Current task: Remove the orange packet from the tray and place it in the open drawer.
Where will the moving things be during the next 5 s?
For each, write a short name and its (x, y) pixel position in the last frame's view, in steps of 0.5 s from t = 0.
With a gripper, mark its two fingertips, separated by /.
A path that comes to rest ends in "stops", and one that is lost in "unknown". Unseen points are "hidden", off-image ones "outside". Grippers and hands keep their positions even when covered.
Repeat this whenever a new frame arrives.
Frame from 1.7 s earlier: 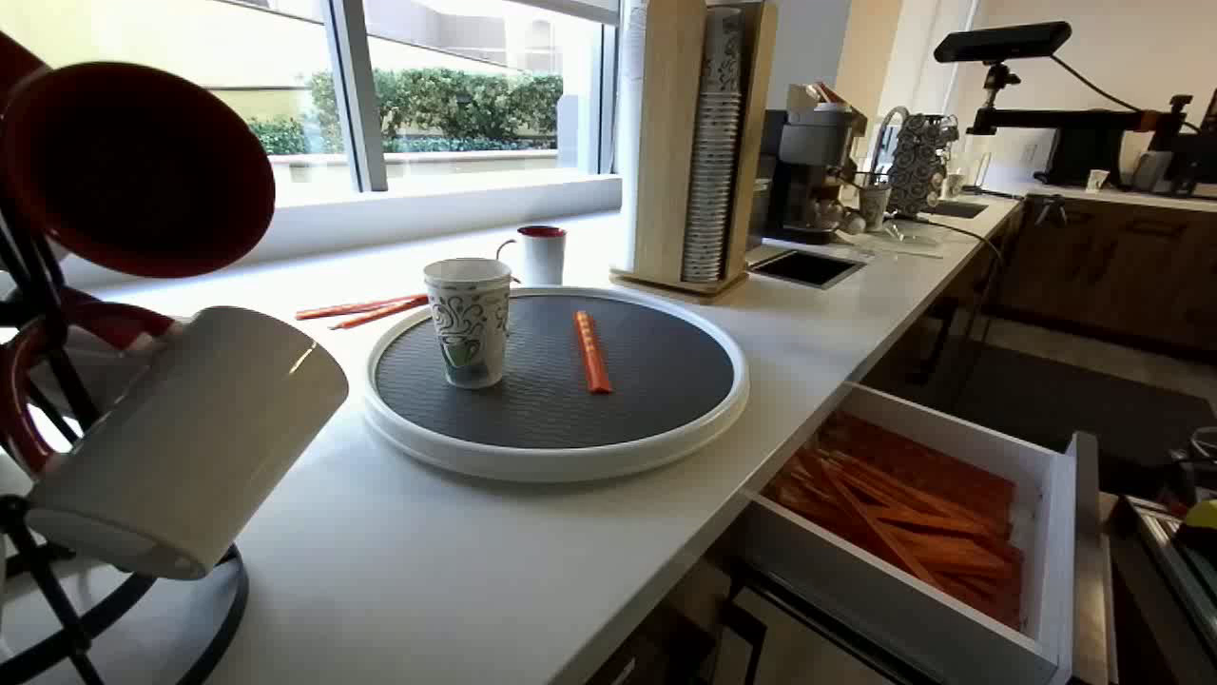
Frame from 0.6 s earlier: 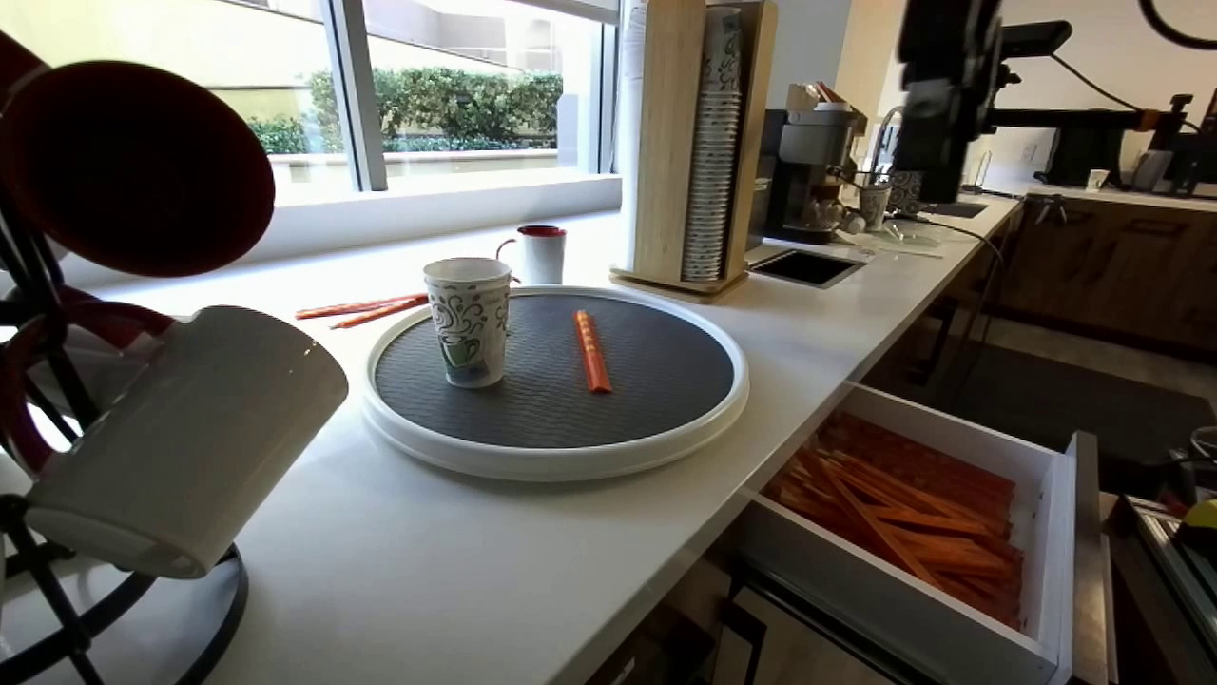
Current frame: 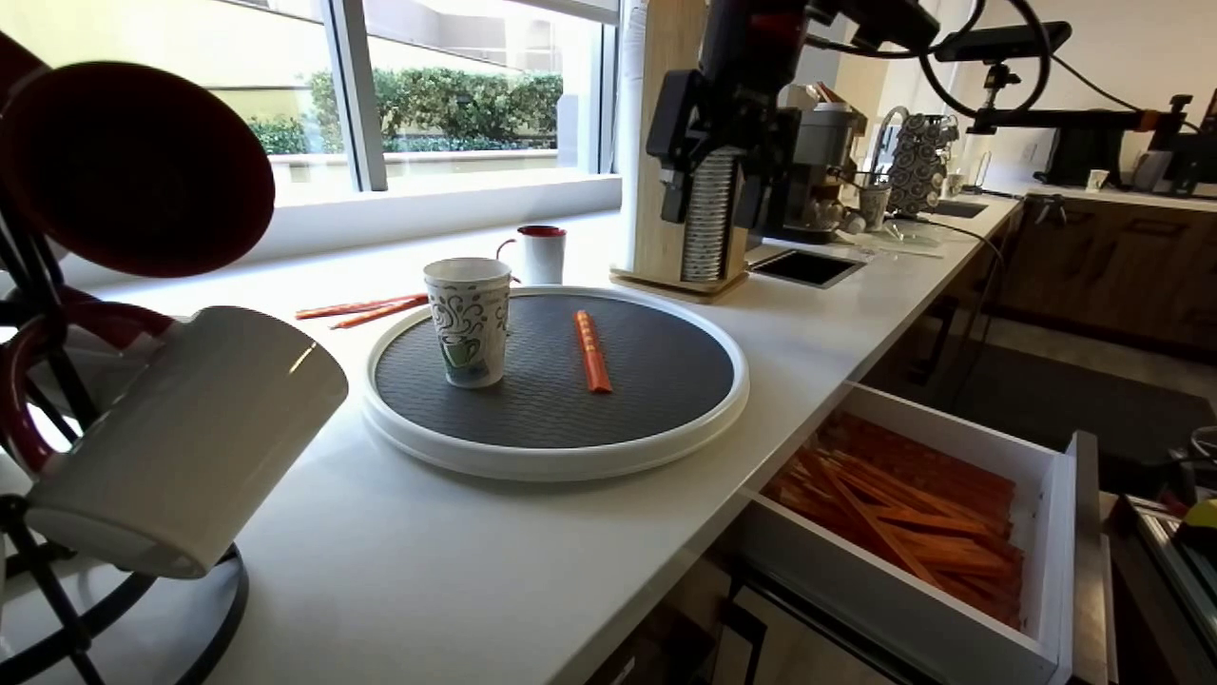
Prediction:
orange packet: (591, 352) (591, 352) (591, 352) (591, 352) (591, 352) (591, 352) (591, 352) (595, 353) (607, 334) (663, 315) (786, 328)
gripper: (743, 227)/(678, 222) (681, 252)/(612, 252) (674, 255)/(604, 254) (668, 274)/(602, 275) (646, 308)/(583, 313) (614, 329)/(570, 333) (602, 336)/(568, 339) (589, 337)/(584, 338) (589, 323)/(584, 323) (647, 275)/(642, 275) (768, 302)/(762, 302)

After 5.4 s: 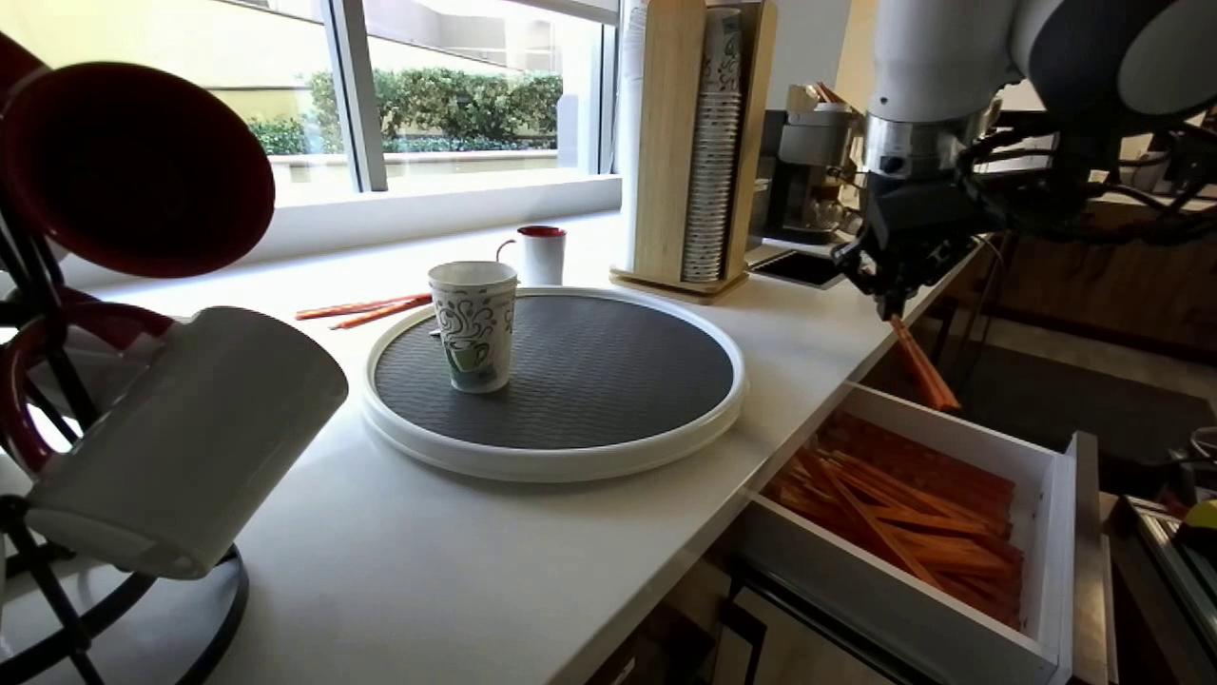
orange packet: (913, 352) (965, 342) (957, 347) (932, 370) (917, 391) (913, 397) (910, 414) (909, 444) (913, 477) (904, 491) (861, 485)
gripper: (889, 313)/(882, 314) (948, 303)/(942, 305) (941, 302)/(935, 304) (890, 349)/(886, 353) (887, 370)/(883, 374) (887, 385)/(883, 388) (880, 393)/(876, 397) (893, 432)/(889, 436) (910, 459)/(906, 463) (918, 448)/(892, 480) (868, 451)/(816, 501)

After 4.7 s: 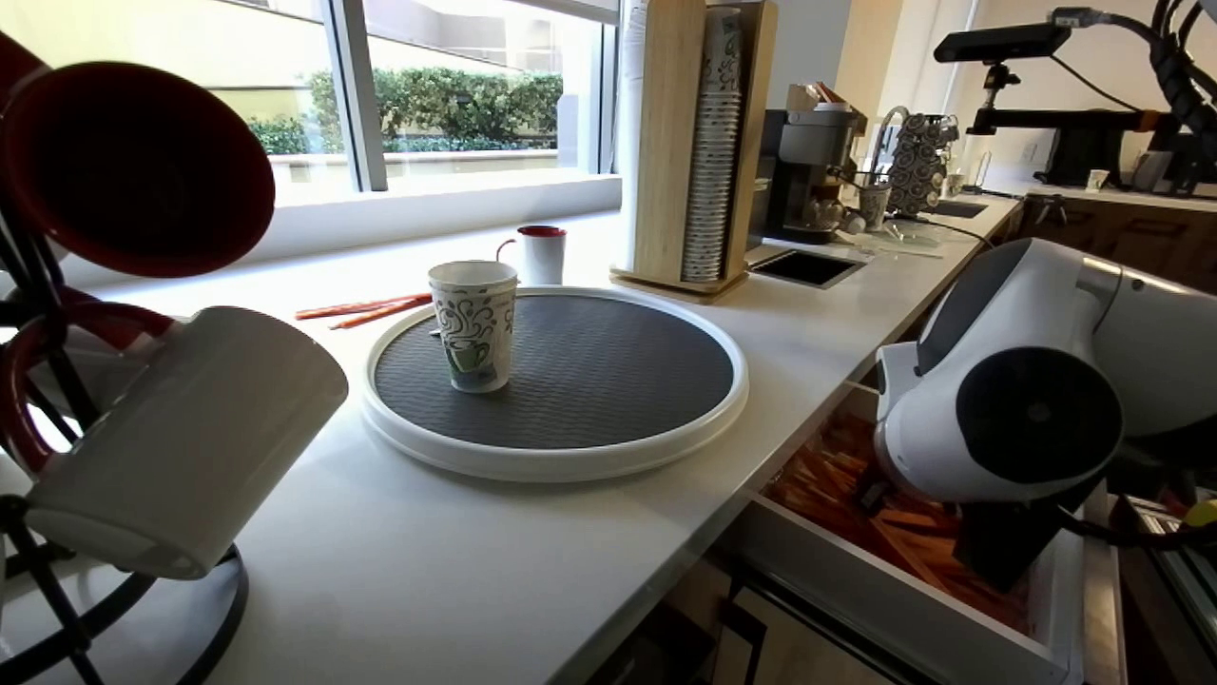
orange packet: (890, 483) (836, 487) (845, 498) (857, 513) (867, 527) (872, 536) (870, 530) (867, 523) (866, 527) stops
gripper: (900, 441)/(860, 487) (855, 463)/(799, 506) (869, 488)/(811, 524) (899, 498)/(841, 533) (903, 501)/(853, 546) (881, 487)/(851, 544) (857, 500)/(848, 533) (853, 518)/(851, 523) (845, 527)/(845, 527) (847, 542)/(847, 543) (842, 509)/(847, 543)

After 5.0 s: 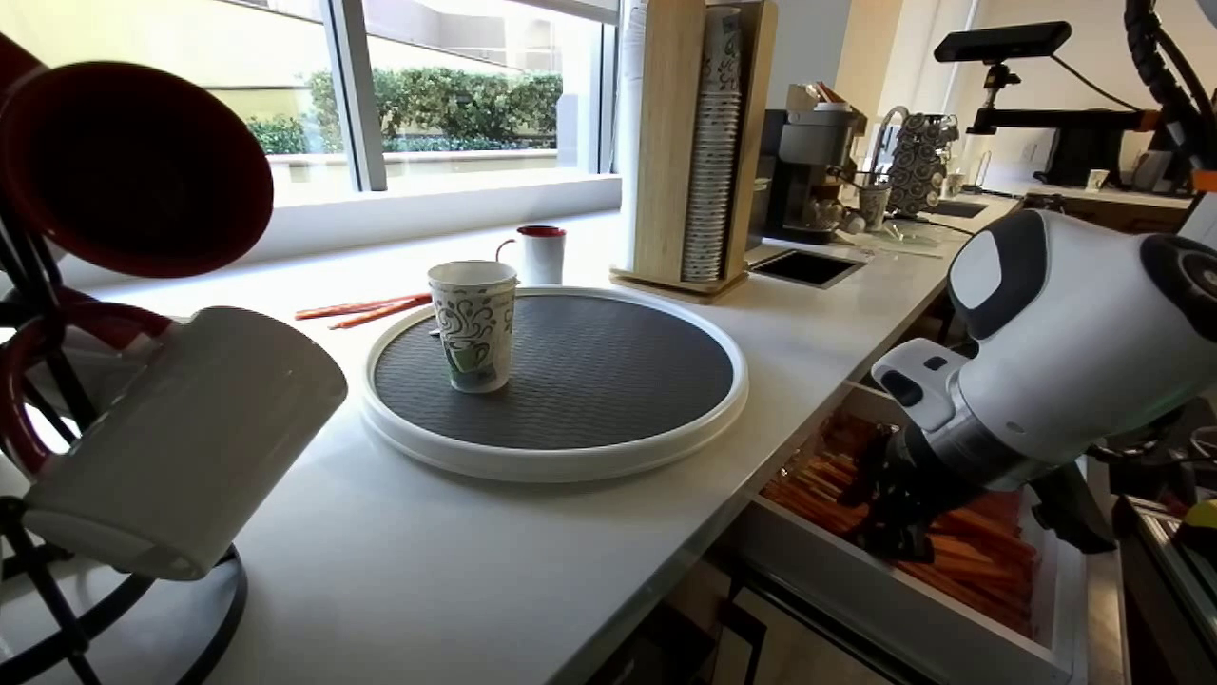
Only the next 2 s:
gripper: (842, 509)/(847, 543) (846, 481)/(845, 543) (856, 466)/(842, 515) (885, 481)/(864, 523) (918, 500)/(901, 546)

